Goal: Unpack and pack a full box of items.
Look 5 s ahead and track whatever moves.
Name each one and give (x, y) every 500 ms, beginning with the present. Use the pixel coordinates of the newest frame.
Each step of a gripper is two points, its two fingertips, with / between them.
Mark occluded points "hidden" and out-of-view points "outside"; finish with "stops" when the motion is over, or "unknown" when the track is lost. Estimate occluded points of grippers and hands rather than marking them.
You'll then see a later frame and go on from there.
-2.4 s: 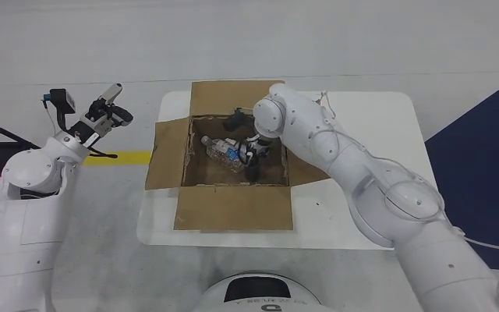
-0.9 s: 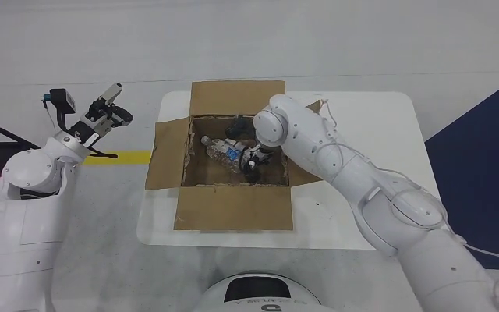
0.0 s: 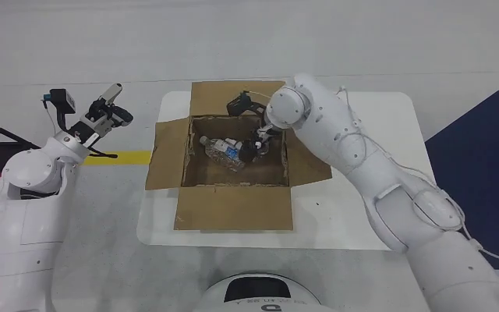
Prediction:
black cylindrical cup: (249, 151) (302, 133) (330, 140) (358, 148) (374, 153) (372, 154) (370, 154) stops
robot's right gripper: (252, 144)/(253, 144) (310, 126)/(311, 126) (362, 132)/(363, 132) (383, 153)/(384, 154) (383, 155)/(383, 155) (381, 155)/(381, 155) (381, 155)/(381, 155) (381, 155)/(381, 155) (381, 155)/(381, 155) (367, 145)/(401, 163) (369, 142)/(396, 152)

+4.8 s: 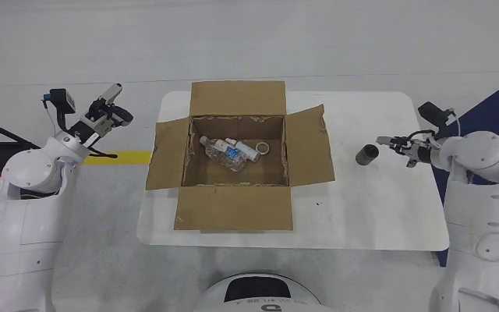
robot's right gripper: (376, 137)/(409, 157) (368, 143)/(395, 153) (354, 126)/(374, 118) (273, 148)/(296, 111) (257, 153)/(274, 133) (250, 162)/(276, 130) (242, 166)/(268, 133) (229, 170)/(244, 143) (226, 165)/(239, 145) (224, 167)/(236, 148) (228, 167)/(238, 150)

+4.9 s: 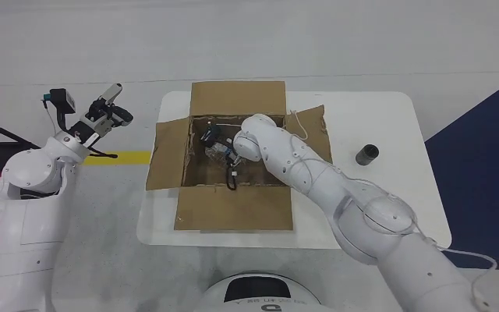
white spray bottle: hidden hidden (242, 151) (242, 152) (242, 152) (241, 153) (240, 153) (235, 151) (240, 147) (280, 135) (302, 133)
clear plastic water bottle: (225, 154) (230, 157) (246, 169) (254, 174) stops
robot's right gripper: (227, 165)/(237, 149) (228, 165)/(238, 148) (247, 168)/(257, 151) (250, 158)/(251, 156) (237, 165)/(250, 147) (231, 155)/(243, 139) (232, 159)/(243, 143) (235, 154)/(241, 145) (222, 145)/(226, 138) (272, 134)/(280, 126) (294, 129)/(302, 121)

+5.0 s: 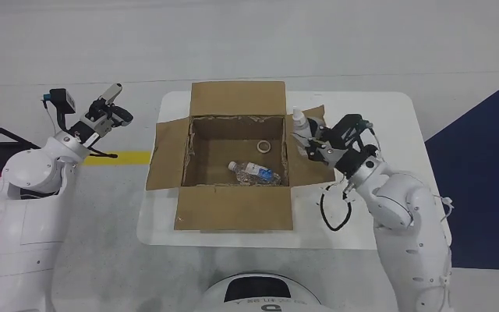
white spray bottle: (302, 133) (416, 138) (398, 159) (382, 161) (377, 164) (378, 165) (378, 165) (379, 165) hidden hidden hidden
robot's right gripper: (294, 129)/(302, 121) (415, 130)/(421, 132) (395, 153)/(400, 156) (379, 153)/(384, 156) (376, 154)/(390, 162) (378, 152)/(392, 162) (376, 146)/(400, 164) (381, 116)/(406, 126) (311, 138)/(332, 115) (299, 145)/(323, 119) (236, 162)/(258, 144)

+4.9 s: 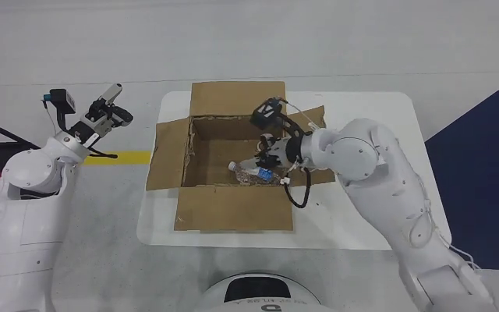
robot's right gripper: (240, 166)/(264, 142) (242, 149)/(260, 138) (254, 146)/(268, 139) (257, 143)/(268, 137) (254, 146)/(262, 142) (241, 143)/(251, 136) (245, 151)/(252, 145) (244, 148)/(254, 137) (248, 148)/(257, 139) (228, 152)/(240, 139) (249, 144)/(262, 133)

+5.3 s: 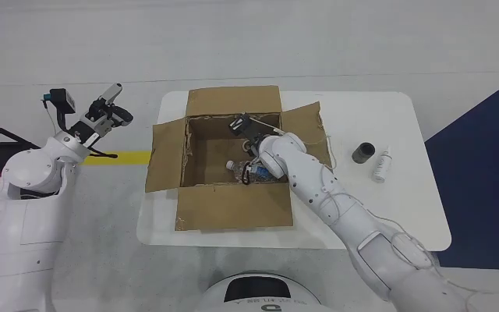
robot's right gripper: (248, 146)/(258, 137) (247, 143)/(258, 135) (247, 143)/(258, 135) (247, 143)/(258, 135) (241, 148)/(262, 132) (238, 153)/(268, 130) (246, 147)/(256, 139) (247, 143)/(256, 136) (237, 149)/(245, 142) (242, 146)/(249, 140) (241, 147)/(249, 140)

